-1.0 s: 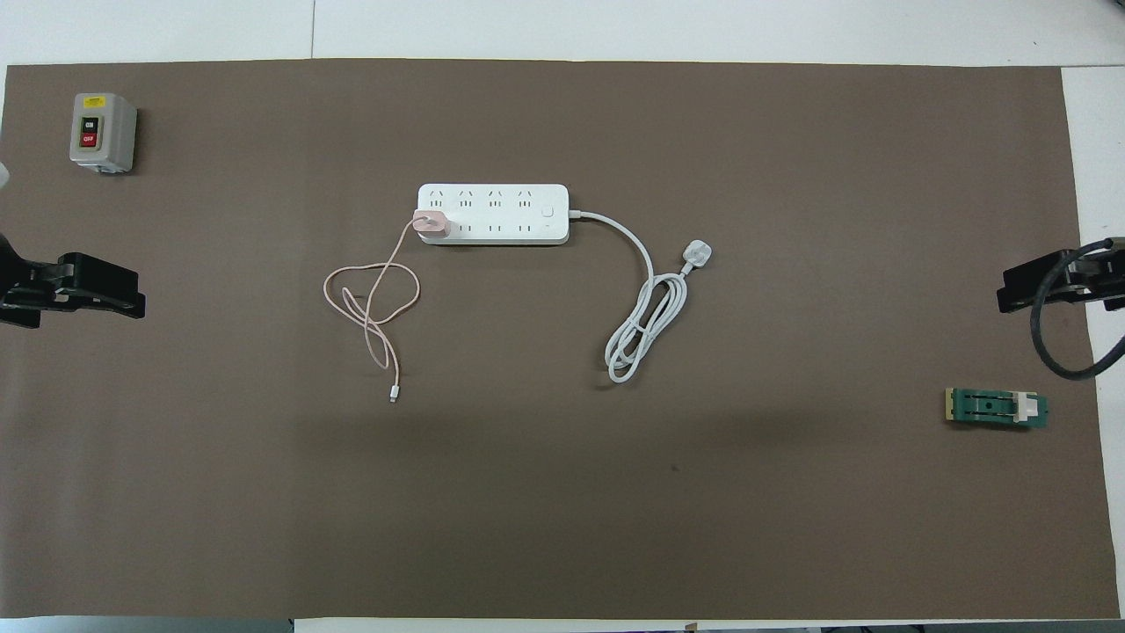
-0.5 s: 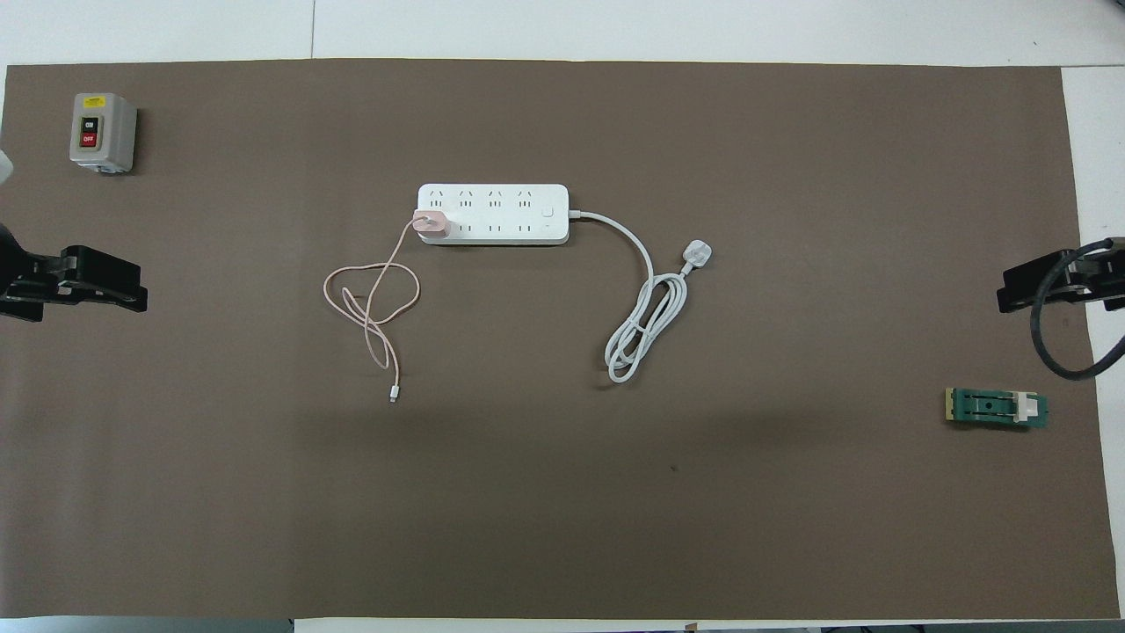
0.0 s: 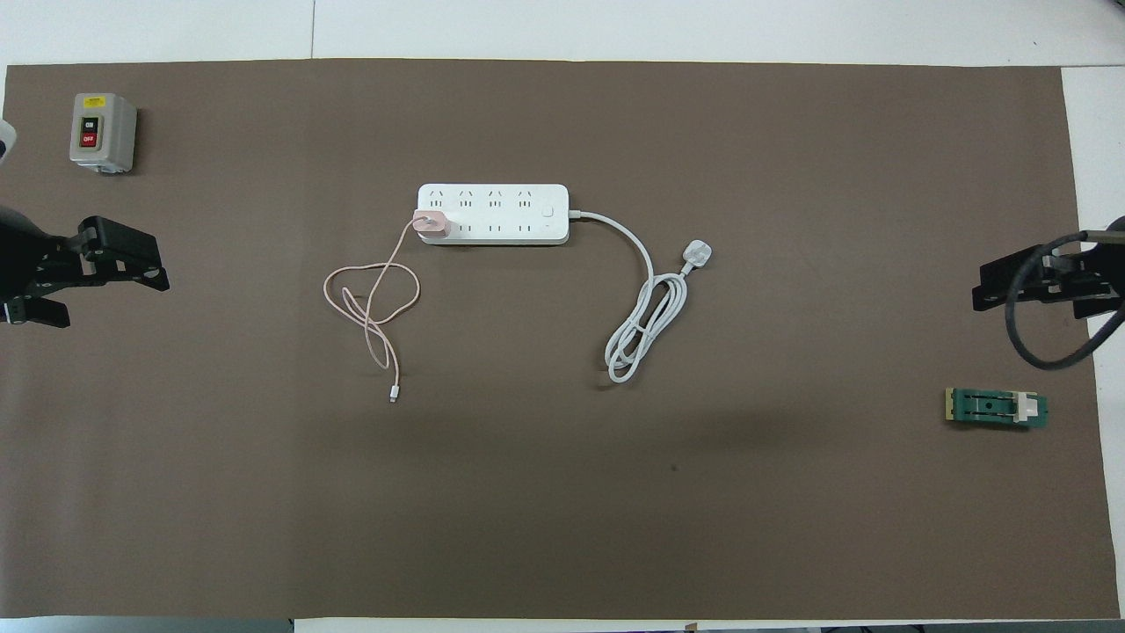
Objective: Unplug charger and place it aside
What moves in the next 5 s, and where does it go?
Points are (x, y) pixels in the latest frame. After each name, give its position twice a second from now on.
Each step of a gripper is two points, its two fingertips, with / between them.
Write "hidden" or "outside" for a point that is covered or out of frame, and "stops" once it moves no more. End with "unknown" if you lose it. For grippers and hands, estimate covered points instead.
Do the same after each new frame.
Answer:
robot's left gripper: (155, 282)/(60, 316) (272, 224)/(205, 286) (352, 176)/(333, 249) (390, 151)/(387, 219) (386, 157)/(384, 220) (408, 168)/(406, 230) (422, 181)/(420, 242) (428, 189)/(425, 249) (431, 191)/(429, 251) (428, 196)/(427, 258) (429, 201)/(427, 260)
robot's right gripper: (1078, 305)/(984, 299) (904, 324)/(835, 283) (745, 310)/(704, 249) (598, 285)/(585, 220) (562, 257)/(560, 195) (544, 243)/(539, 184) stops

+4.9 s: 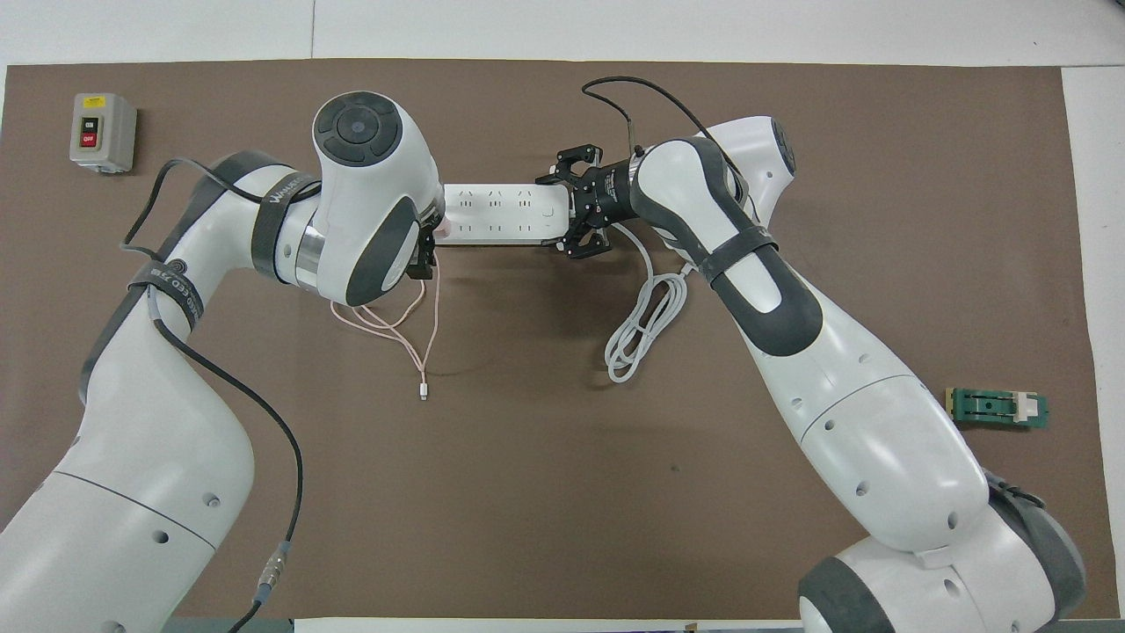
pink charger with cable: (429, 222) hidden hidden (418, 211) (402, 212) (320, 208) (227, 246) stops
robot's left gripper: (428, 199)/(427, 260) (431, 217)/(430, 238) (431, 216)/(430, 238) (412, 202)/(407, 226) (407, 199)/(388, 216) (267, 201)/(241, 207) (156, 211)/(99, 222) (31, 174)/outside outside (124, 259)/(27, 276) (155, 268)/(58, 279)
robot's right gripper: (544, 240)/(538, 186) (544, 240)/(538, 186) (544, 240)/(538, 186) (544, 240)/(538, 186) (544, 240)/(538, 186) (546, 241)/(540, 183) (554, 222)/(552, 161) (636, 234)/(621, 167) (788, 256)/(745, 191) (980, 265)/(903, 241) (1100, 260)/(1007, 263)

